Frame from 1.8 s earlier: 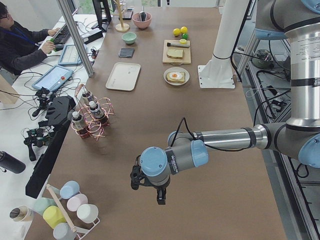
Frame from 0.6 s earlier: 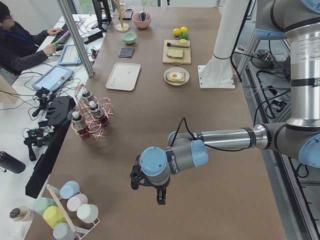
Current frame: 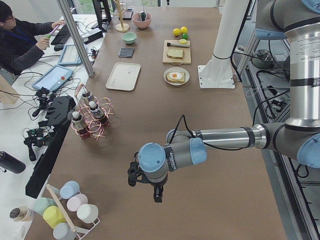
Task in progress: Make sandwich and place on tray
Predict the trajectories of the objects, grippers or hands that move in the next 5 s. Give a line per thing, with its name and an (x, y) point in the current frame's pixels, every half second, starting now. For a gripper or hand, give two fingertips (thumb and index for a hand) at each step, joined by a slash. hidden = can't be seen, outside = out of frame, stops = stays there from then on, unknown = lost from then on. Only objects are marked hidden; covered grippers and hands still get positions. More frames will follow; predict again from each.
green-handled reacher tool: (56, 29) (59, 31) (61, 33) (62, 36) (62, 39) stops
hand on the left: (47, 38)/(50, 40) (48, 40)/(51, 42) (50, 42)/(52, 44) (52, 45)/(54, 47) (54, 48)/(57, 50) (54, 49)/(58, 51) (55, 49)/(58, 52) (55, 50)/(58, 53) (55, 50)/(58, 53) (51, 47)/(54, 50) (45, 44)/(47, 47)
hand on the right: (60, 25)/(65, 22) (62, 26)/(67, 24) (65, 28)/(68, 27) (64, 29)/(68, 27) (61, 29)/(66, 27) (55, 31)/(59, 30) (52, 32)/(55, 32) stops
robot's left gripper: (160, 196)/(161, 175) (156, 194)/(158, 173) (148, 187)/(152, 167) (139, 173)/(145, 153) (136, 173)/(143, 153) (128, 162)/(133, 143) (115, 148)/(121, 132) (119, 121)/(125, 108) (130, 100)/(136, 89) (139, 91)/(143, 80) (142, 87)/(146, 75)
robot's right gripper: (170, 6)/(170, 1) (169, 5)/(168, 0) (167, 5)/(167, 0) (166, 5)/(165, 1) (164, 4)/(163, 0) (164, 4)/(163, 0) (164, 4)/(163, 0) (161, 4)/outside (154, 12)/(152, 9) (153, 25)/(154, 22) (160, 40)/(162, 36)

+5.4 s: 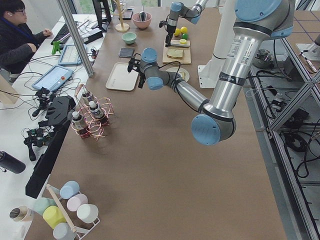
hand on the right: (49, 34)/(53, 34) (47, 36)/(51, 35) (47, 37)/(51, 35) (46, 38)/(50, 36) (46, 38)/(50, 36) (46, 39)/(49, 37) (42, 42)/(45, 40) (39, 44)/(42, 43) outside outside outside
robot's right gripper: (168, 48)/(170, 44) (175, 50)/(178, 46) (178, 51)/(180, 47) (178, 51)/(180, 48) (179, 51)/(181, 49) (180, 52)/(181, 49) (181, 52)/(182, 50) (181, 52)/(181, 51) (179, 49)/(179, 49) (175, 46)/(175, 46) (174, 48)/(174, 48)

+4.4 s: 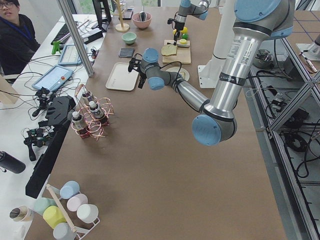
plain bread slice: (169, 50) (172, 55) (174, 61) (177, 66) (177, 69) (177, 72) stops
robot's right gripper: (176, 46)/(176, 46) (174, 47)/(174, 47) (176, 53)/(176, 53) (183, 62)/(183, 62) (185, 68)/(185, 68) (183, 69)/(183, 68) (182, 69)/(182, 69) (179, 67)/(179, 66) (167, 55)/(167, 52) (153, 34)/(153, 28) (158, 14)/(157, 8)

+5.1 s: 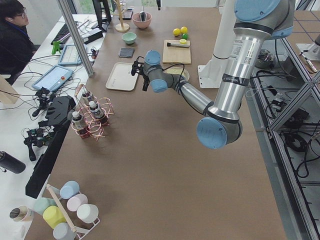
plain bread slice: (175, 73) (175, 73) (175, 73) (175, 73) (175, 73) (175, 73) (175, 73) (174, 72) (172, 71) (161, 70) (143, 68)
round white plate: (177, 76) (177, 76) (177, 76) (177, 76) (177, 76) (177, 76) (177, 76) (175, 75) (173, 74) (162, 72) (144, 71)
bread slice with fried egg: (175, 76) (175, 76) (175, 76) (175, 76) (175, 76) (175, 76) (175, 76) (174, 75) (172, 74) (161, 73) (143, 71)
hand on the right: outside outside outside outside outside outside outside outside (30, 43)/(33, 47) (38, 40)/(42, 41) (50, 34)/(56, 32)
robot's left gripper: (145, 89)/(148, 78) (152, 93)/(154, 82) (167, 91)/(168, 80) (174, 86)/(175, 79) (178, 87)/(178, 82) (178, 87)/(179, 83) (178, 87)/(178, 84) (178, 86)/(178, 85) (175, 83)/(175, 83) (166, 79)/(166, 79) (148, 77)/(148, 77)
robot's right gripper: (160, 11)/(159, 6) (167, 2)/outside stops

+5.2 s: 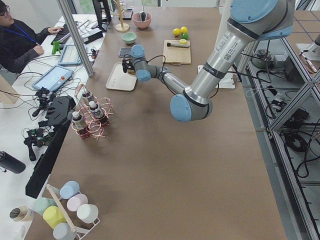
plain bread slice: (134, 67) (123, 68) (120, 69) (120, 70) stops
round white plate: (135, 70) (124, 70) (121, 72) (121, 72) stops
bread slice with fried egg: (134, 71) (123, 71) (120, 72) (120, 73) stops
robot's left gripper: (139, 78)/(139, 77) (126, 78)/(126, 77) (121, 78)/(121, 78) (123, 79)/(123, 79) (122, 83)/(123, 75) (122, 88)/(123, 77) (129, 100)/(132, 88) (124, 135)/(132, 121) (131, 166)/(140, 150) (137, 179)/(144, 162) (140, 187)/(145, 168)

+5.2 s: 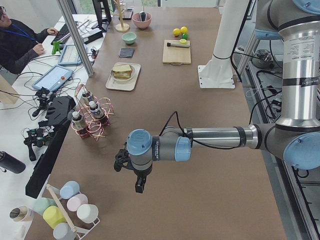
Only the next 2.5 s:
robot's left gripper: (142, 188)/(147, 170) (144, 190)/(148, 171) (144, 190)/(149, 171) (147, 192)/(151, 173) stops

